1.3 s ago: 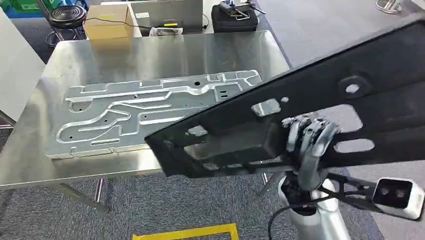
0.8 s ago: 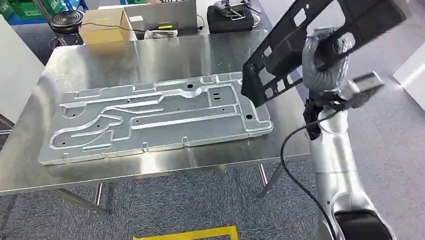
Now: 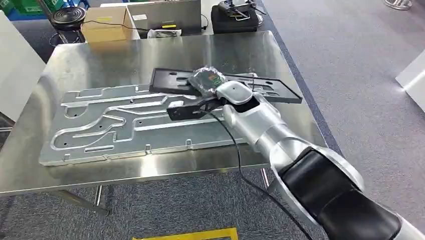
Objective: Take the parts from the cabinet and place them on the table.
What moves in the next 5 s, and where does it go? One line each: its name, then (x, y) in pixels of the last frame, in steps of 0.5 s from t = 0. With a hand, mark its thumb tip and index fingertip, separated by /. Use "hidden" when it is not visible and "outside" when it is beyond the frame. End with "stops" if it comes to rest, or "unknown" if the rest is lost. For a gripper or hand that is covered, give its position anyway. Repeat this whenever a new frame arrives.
black plastic license plate holder: (224, 86) (232, 109) (229, 120) (205, 133) (196, 132) (195, 131) (200, 131) (205, 132) (204, 128) (201, 113) (201, 95)
right robot hand: (193, 89)/(198, 74) (199, 112)/(200, 99) (195, 129)/(195, 116) (173, 145)/(172, 135) (167, 143)/(160, 129) (165, 132)/(156, 115) (242, 102)/(239, 77) (320, 78)/(321, 44) outside outside (394, 230)/(412, 229)

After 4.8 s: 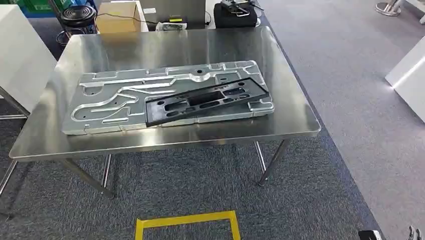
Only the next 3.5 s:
black plastic license plate holder: (205, 101) (194, 85) (191, 71) (192, 56) (192, 44) (193, 41) stops

